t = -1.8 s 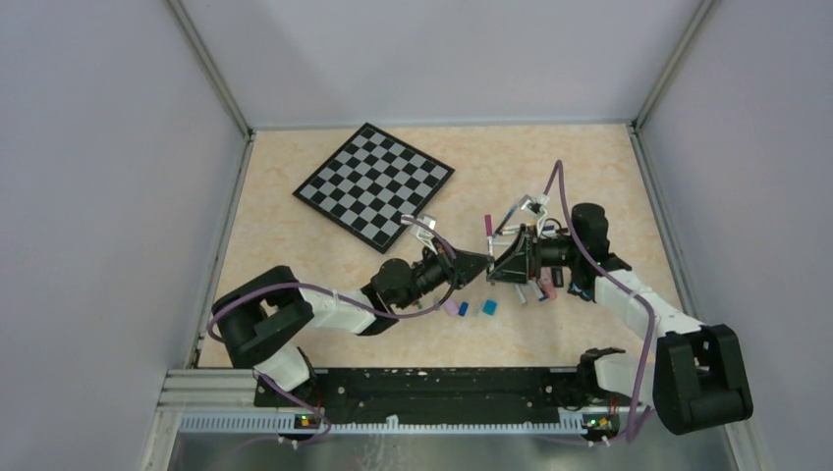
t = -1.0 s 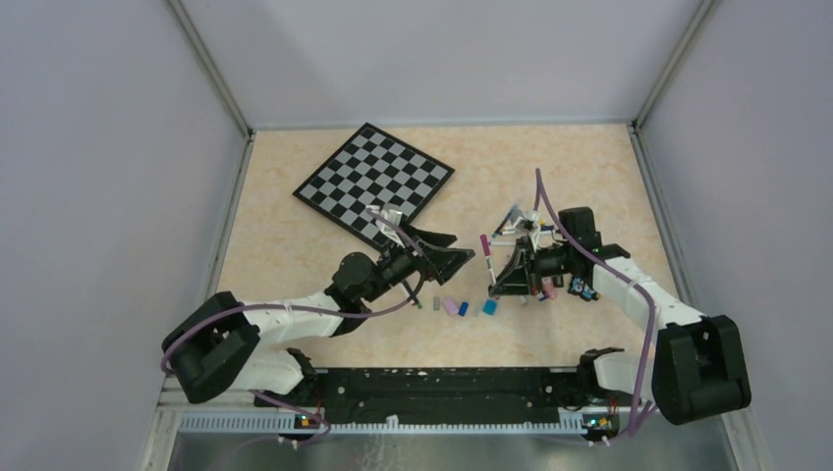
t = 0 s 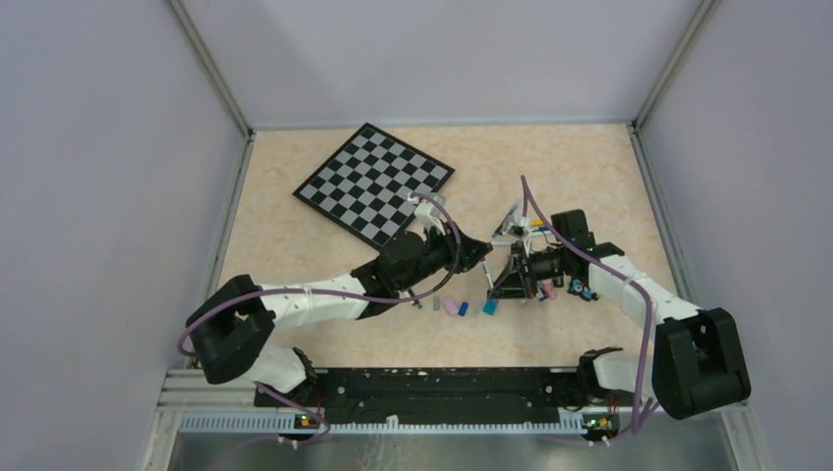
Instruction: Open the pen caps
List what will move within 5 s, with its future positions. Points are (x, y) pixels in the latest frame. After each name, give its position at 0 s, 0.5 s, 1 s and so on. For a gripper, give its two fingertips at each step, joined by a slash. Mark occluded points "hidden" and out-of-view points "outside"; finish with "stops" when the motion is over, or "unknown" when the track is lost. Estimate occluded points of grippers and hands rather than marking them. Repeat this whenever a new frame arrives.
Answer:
white marker with magenta tip: (488, 276) (488, 274) (480, 266) (484, 270) (533, 241) (549, 233) (551, 233) (557, 234) (567, 235) (569, 241) (569, 247)
magenta pen cap: hidden hidden hidden (407, 187) (436, 269) hidden hidden hidden (505, 303) stops
robot's left gripper: (485, 245)/(491, 246) (488, 248)/(489, 248) (468, 225)/(468, 225) (414, 191)/(414, 191) (451, 281)/(451, 281) (517, 317)/(517, 317) (512, 310)/(512, 310) (500, 302)/(505, 304) (497, 285)/(503, 289) (424, 281)/(455, 297) (421, 279)/(452, 293)
robot's right gripper: (487, 295)/(487, 294) (487, 292)/(487, 291) (480, 281)/(480, 280) (491, 292)/(491, 291) (539, 261)/(540, 260) (554, 257)/(555, 257) (554, 257)/(555, 256) (554, 257)/(555, 256) (565, 256)/(566, 255) (568, 265)/(570, 265) (567, 272)/(571, 271)

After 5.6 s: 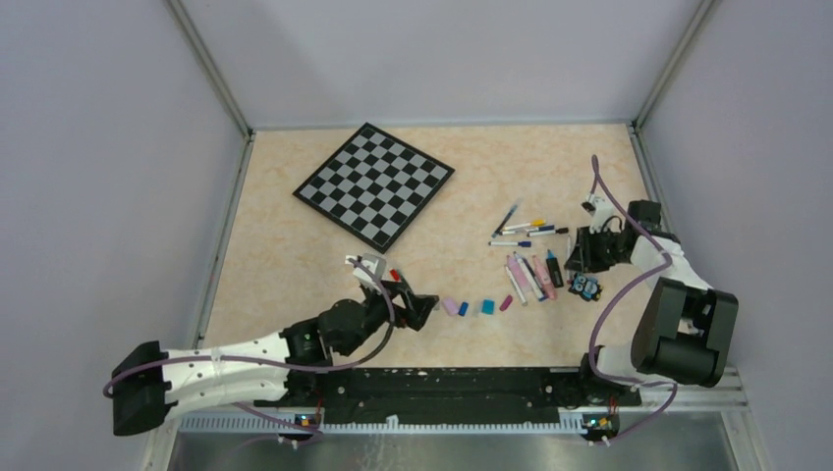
white marker with red tip: (405, 290) (405, 290) (405, 290) (405, 290) (405, 290) (404, 290) (402, 291) (393, 295) (404, 292) (439, 281) (479, 269)
red pen cap: (394, 275) (394, 275) hidden hidden hidden hidden hidden hidden (416, 264) (438, 258) (478, 247)
robot's left gripper: (408, 284)/(436, 295) (389, 290)/(419, 291) (393, 283)/(409, 277) (403, 284)/(407, 283) (402, 290)/(405, 289) (402, 292)/(405, 291) (399, 292)/(403, 290) (397, 292)/(397, 292) (398, 289)/(398, 289) (444, 274)/(444, 274) (493, 263)/(493, 263)
robot's right gripper: (566, 266)/(571, 265) (561, 247)/(566, 244) (559, 246)/(563, 243) (558, 246)/(563, 242) (558, 247)/(562, 244) (558, 248)/(562, 244) (558, 248)/(562, 244) (558, 248)/(562, 244) (556, 248)/(561, 244) (529, 266)/(534, 254) (509, 277)/(509, 262)

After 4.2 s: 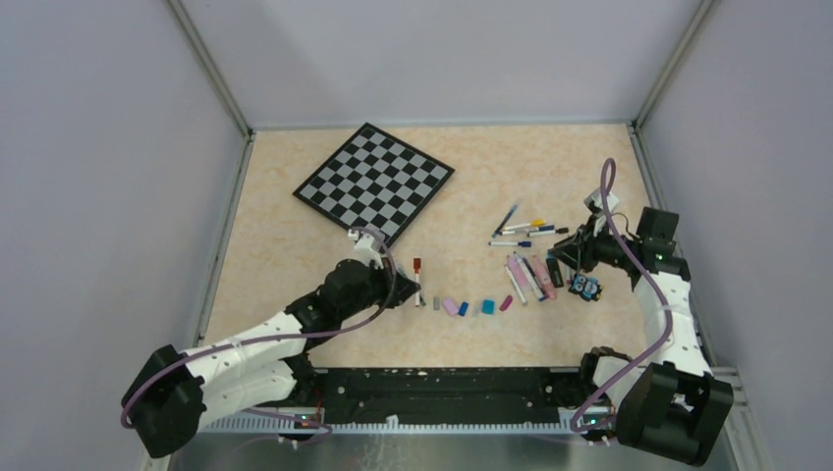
white marker with red tip: (418, 288) (457, 276) (497, 264) (505, 262) stops
red pen cap: (416, 264) (457, 253) (497, 242) (504, 240) (506, 241) (505, 245) stops
robot's left gripper: (418, 285)/(418, 285) (471, 266)/(471, 266) (500, 262)/(500, 262) (509, 260)/(509, 260) (509, 258)/(510, 259) (494, 248)/(510, 269) (506, 241)/(516, 252) (511, 242)/(517, 248) (514, 240)/(514, 240) (514, 247)/(514, 247) (516, 250)/(516, 250)
robot's right gripper: (550, 250)/(554, 245) (514, 276)/(516, 260) (504, 279)/(503, 264) (500, 278)/(499, 269) (500, 274)/(500, 273) stops

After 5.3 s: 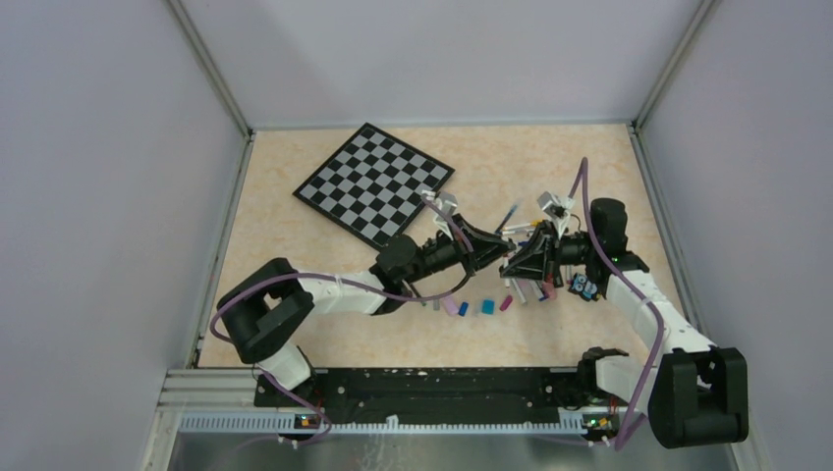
white marker with red tip: (506, 264) (500, 254) (495, 245) (491, 241) (485, 239) (482, 244) (486, 265) (499, 284) (519, 274) (549, 256) (571, 255)
red pen cap: (506, 243) (501, 233) (497, 224) (493, 221) (485, 218) (477, 224) (450, 206) (410, 156) (410, 180) hidden hidden
robot's left gripper: (512, 239)/(512, 239) (507, 221)/(507, 221) (500, 216)/(500, 216) (495, 212)/(495, 212) (488, 210)/(488, 210) (476, 218)/(476, 218) (470, 226)/(470, 226) (367, 114)/(367, 114) (416, 171)/(416, 171) (463, 279)/(463, 279) (497, 309)/(497, 309)
robot's right gripper: (500, 272)/(500, 271) (495, 257)/(495, 256) (489, 253)/(489, 252) (485, 251)/(485, 250) (478, 250)/(478, 250) (476, 252)/(476, 251) (479, 259)/(479, 258) (496, 298)/(496, 297) (513, 276)/(513, 275) (552, 256)/(553, 255) (563, 255)/(564, 255)

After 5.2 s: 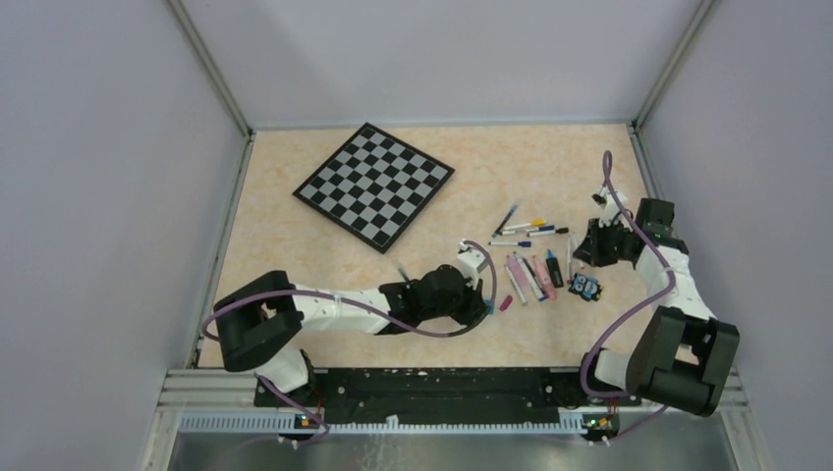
robot's left gripper: (487, 308)/(487, 308) (473, 301)/(473, 301) (477, 303)/(477, 303) (482, 304)/(482, 304) (491, 313)/(491, 313) (524, 310)/(524, 310) (520, 308)/(523, 310) (513, 303)/(519, 307) (441, 268)/(473, 284) (391, 275)/(421, 272) (395, 283)/(415, 277)
robot's right gripper: (577, 253)/(578, 253) (585, 252)/(587, 252) (579, 253)/(586, 254) (581, 248)/(588, 249) (591, 248)/(598, 248) (589, 247)/(596, 247) (587, 247)/(594, 247) (585, 247)/(592, 247) (568, 236)/(580, 229) (558, 246)/(570, 236) (558, 246)/(571, 236)

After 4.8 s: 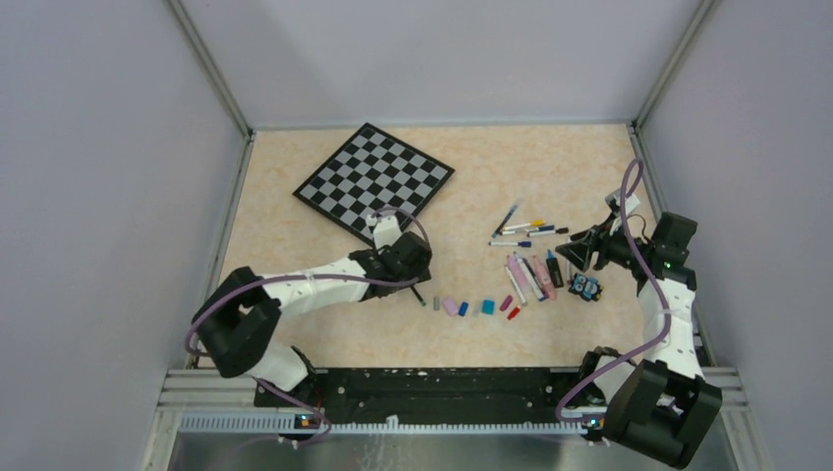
thin dark green pen: (410, 285) (410, 285) (409, 283) (407, 279) (413, 273) (460, 256) (492, 247) (503, 244) (501, 254) stops
robot's left gripper: (394, 279)/(421, 270) (397, 285)/(409, 281) (405, 284)/(409, 283) (406, 283)/(406, 283) (410, 265)/(410, 265) (466, 250)/(466, 250) (506, 249)/(506, 249) (500, 242)/(511, 252) (485, 232)/(499, 240) (498, 231)/(509, 231) (493, 233)/(495, 233)
robot's right gripper: (558, 246)/(570, 236) (558, 246)/(571, 236) (558, 246)/(571, 236) (558, 246)/(571, 236) (551, 249)/(562, 239) (508, 273)/(510, 260) (500, 268)/(502, 257) (499, 265)/(499, 265) (500, 277)/(500, 276) stops

